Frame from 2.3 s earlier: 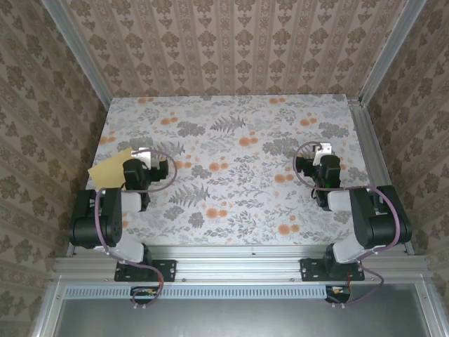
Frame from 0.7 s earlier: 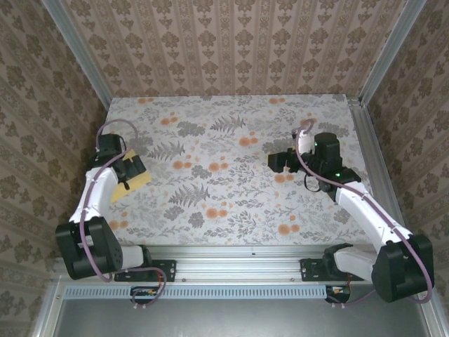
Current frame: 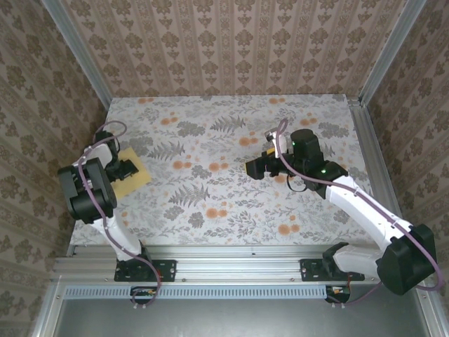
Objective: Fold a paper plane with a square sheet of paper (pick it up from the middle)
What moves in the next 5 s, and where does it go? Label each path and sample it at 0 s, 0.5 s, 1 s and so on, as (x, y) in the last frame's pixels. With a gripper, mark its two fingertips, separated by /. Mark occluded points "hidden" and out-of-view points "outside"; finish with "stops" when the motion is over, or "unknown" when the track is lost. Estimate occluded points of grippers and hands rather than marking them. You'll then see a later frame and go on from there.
yellow paper sheet: (119, 176) (126, 174) (136, 174) (151, 176) (179, 176) (210, 174) (229, 173) stops
robot's left gripper: (109, 189)/(130, 177) (120, 183)/(140, 172) (132, 184)/(151, 174) (147, 186)/(169, 177) (181, 178)/(203, 172) (218, 178)/(241, 174) (211, 181)/(234, 176) (187, 179)/(209, 174) (188, 178)/(207, 173) (186, 184)/(204, 179) (184, 187)/(202, 182)
robot's right gripper: (245, 165)/(262, 155) (242, 161)/(259, 152) (242, 161)/(260, 153) (243, 162)/(261, 154) (248, 167)/(267, 160) (255, 178)/(273, 172) (256, 181)/(276, 180) (236, 176)/(260, 175) (225, 172)/(249, 171) (221, 171)/(243, 169) (218, 172)/(239, 170)

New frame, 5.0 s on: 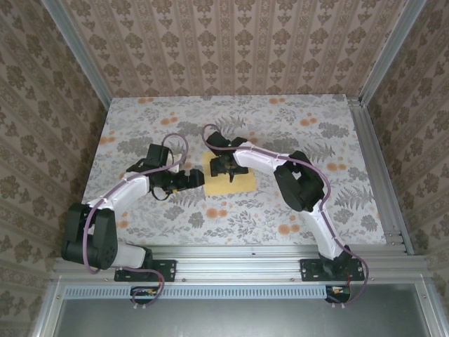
yellow paper sheet: (229, 173) (227, 173) (225, 173) (230, 171) (231, 171) (230, 171) (230, 172) (227, 172) (220, 172) (230, 183) (234, 186)
robot's left gripper: (184, 187)/(202, 182) (185, 189)/(203, 184) (186, 189)/(204, 184) (186, 190)/(204, 184) (187, 190)/(205, 185) (187, 191)/(205, 186) (188, 191)/(205, 186) (185, 187)/(203, 182) (183, 173)/(200, 167) (210, 180)/(224, 176) (221, 185)/(231, 183)
robot's right gripper: (218, 172)/(239, 170) (219, 172)/(238, 170) (220, 171)/(234, 170) (220, 167)/(239, 165) (219, 165)/(239, 166) (220, 166)/(236, 166) (223, 167)/(232, 166) (224, 161)/(228, 161) (219, 162)/(222, 163) (232, 178)/(235, 179) (239, 182)/(243, 184)

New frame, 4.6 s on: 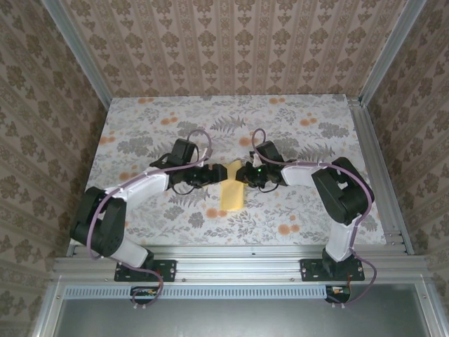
robot's left gripper: (214, 181)/(227, 177) (221, 186)/(232, 184) (228, 193)/(235, 191) (229, 190)/(236, 189) (229, 189)/(237, 187) (223, 189)/(233, 187) (223, 193)/(233, 191) (224, 195)/(233, 193) (225, 199)/(234, 196) stops
robot's right gripper: (235, 179)/(238, 181) (239, 181)/(243, 184) (240, 179)/(245, 182) (243, 180)/(251, 184) (243, 185)/(249, 187) (244, 184)/(250, 187) (243, 183)/(250, 187) (241, 181)/(249, 186) stops

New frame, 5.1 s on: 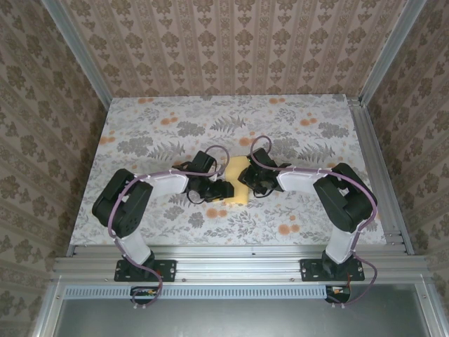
yellow paper sheet: (236, 180) (236, 180) (237, 180) (238, 179) (238, 177) (239, 175) (240, 173) (241, 171) (239, 173) (239, 187) (242, 187)
robot's left gripper: (222, 198)/(232, 196) (227, 200)/(237, 198) (228, 199)/(234, 197) (226, 197)/(227, 197) (224, 195)/(224, 195) (223, 196)/(223, 195) (223, 194)/(224, 194) (227, 188)/(228, 187) (221, 189)/(227, 188) (217, 194)/(225, 192) (232, 198)/(237, 197)
robot's right gripper: (242, 179)/(249, 185) (243, 179)/(249, 185) (244, 179)/(250, 185) (243, 179)/(251, 184) (242, 174)/(253, 180) (244, 165)/(257, 171) (240, 171)/(253, 176) (240, 171)/(247, 175) (238, 172)/(241, 174) (238, 186)/(241, 187) (242, 187)/(245, 189)

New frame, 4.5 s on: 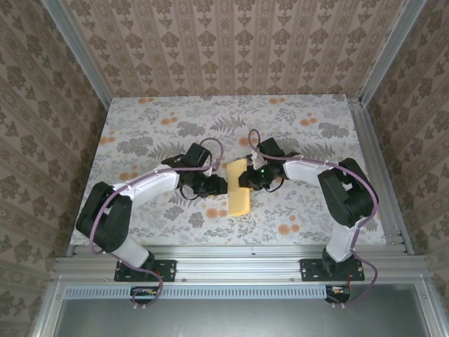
yellow paper sheet: (239, 187) (242, 187) (245, 187) (247, 188) (249, 190) (252, 191) stops
robot's left gripper: (218, 194)/(226, 192) (232, 198)/(238, 197) (238, 201)/(242, 200) (239, 201)/(243, 200) (240, 201)/(245, 200) (240, 198)/(245, 197) (234, 193)/(239, 192) (231, 190)/(237, 189) (231, 187)/(237, 186) (235, 186)/(240, 184) (243, 189)/(249, 188)
robot's right gripper: (238, 186)/(241, 187) (242, 187)/(245, 189) (242, 188)/(248, 190) (249, 187)/(259, 189) (253, 191)/(261, 192) (257, 193)/(262, 194) (259, 194)/(263, 195) stops

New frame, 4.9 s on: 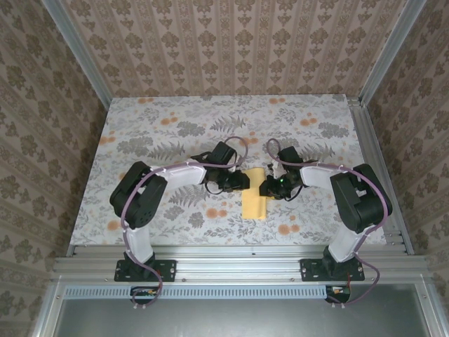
robot's right gripper: (260, 195)/(264, 196) (259, 195)/(263, 197) (259, 196)/(263, 197) (259, 195)/(263, 197) (257, 195)/(264, 197) (262, 187)/(267, 189) (258, 191)/(259, 192) (260, 195)/(261, 195) (259, 188)/(260, 188) (259, 187)/(259, 188) (262, 183)/(262, 183)

